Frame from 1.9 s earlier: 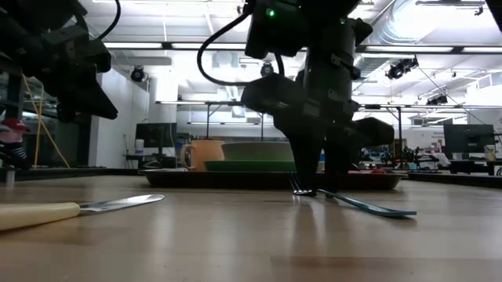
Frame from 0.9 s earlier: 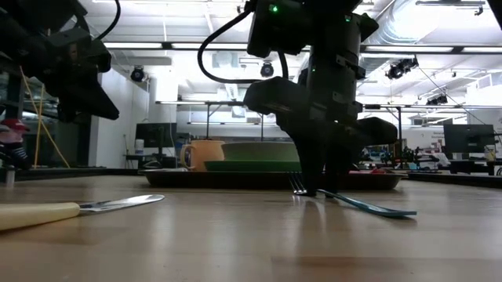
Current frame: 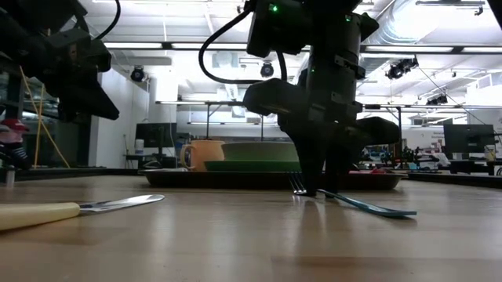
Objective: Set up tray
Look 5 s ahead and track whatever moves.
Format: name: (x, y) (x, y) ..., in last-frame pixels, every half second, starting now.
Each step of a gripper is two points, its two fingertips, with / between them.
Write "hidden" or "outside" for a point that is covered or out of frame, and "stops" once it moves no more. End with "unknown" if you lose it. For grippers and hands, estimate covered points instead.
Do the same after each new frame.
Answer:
fork with blue handle: (352, 201) (353, 201) (364, 199) (379, 198) (406, 198) (431, 196) (441, 176) (436, 137) (426, 131) (395, 137) (368, 145)
robot's right gripper: (316, 211)/(329, 212) (323, 212)/(330, 212) (334, 212)/(337, 211) (349, 211)/(349, 211) (372, 197)/(372, 197) (403, 198)/(404, 198) (410, 178)/(411, 178) (405, 145)/(406, 144) (395, 134)/(396, 134) (372, 140)/(372, 140) (359, 146)/(360, 146)

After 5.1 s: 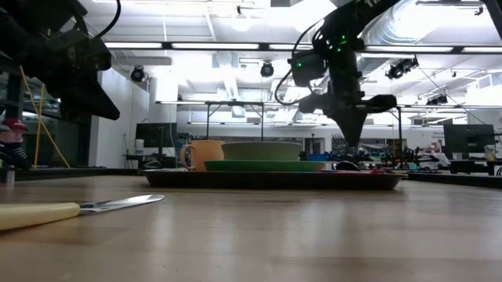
fork with blue handle: (363, 146) (348, 148) (336, 151) (336, 158) (335, 165) hidden hidden hidden hidden hidden hidden
robot's right gripper: (352, 147)/(353, 147) (336, 148)/(337, 148) (330, 149)/(330, 149) (331, 156)/(331, 156) (329, 167)/(329, 167) (329, 167)/(329, 167) (328, 174)/(328, 174) (330, 175)/(330, 175) (334, 175)/(334, 175) stops

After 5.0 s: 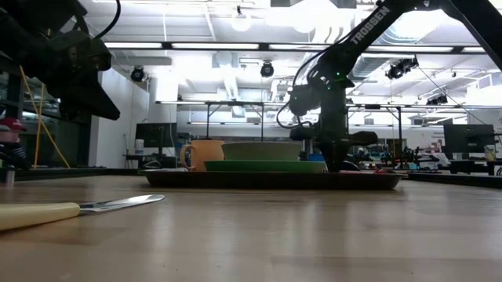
robot's left gripper: (117, 119)/(118, 114) (117, 119)/(118, 114) (117, 119)/(118, 114) (117, 119)/(118, 114) (128, 107)/(128, 103) (140, 89)/(139, 84) (139, 76)/(137, 70) stops
robot's right gripper: (332, 175)/(334, 175) (328, 173)/(337, 174) (328, 130)/(336, 132) (343, 85)/(350, 87) (365, 78)/(373, 81) (394, 74)/(400, 75) (429, 42)/(436, 45) (499, 6)/outside outside outside outside

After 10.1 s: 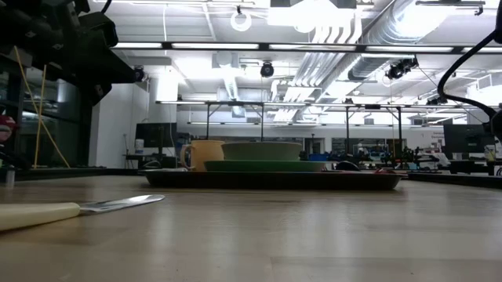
metal spoon: hidden hidden hidden hidden (498, 147) (475, 137) (419, 137) (376, 134) (353, 131) (335, 130) (331, 144)
robot's right gripper: outside outside outside outside outside (473, 142)/(473, 142) (396, 139)/(396, 139) (364, 135)/(364, 135) (345, 138)/(345, 138) (329, 130)/(329, 130) (320, 148)/(320, 148)

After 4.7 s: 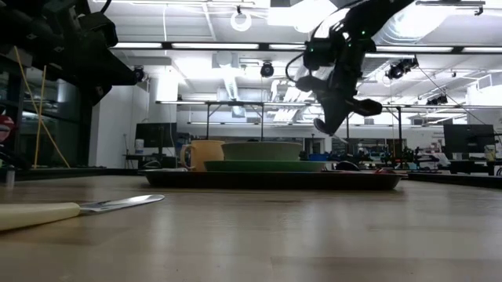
metal spoon: (331, 133) (331, 151) (330, 158) (327, 162) (325, 168) hidden hidden hidden hidden hidden hidden
robot's right gripper: (327, 134)/(327, 134) (321, 156)/(321, 156) (321, 157)/(321, 157) (323, 162)/(323, 162) (319, 169)/(319, 169) (319, 174)/(319, 174) (321, 175)/(321, 175) (320, 174)/(320, 174) stops

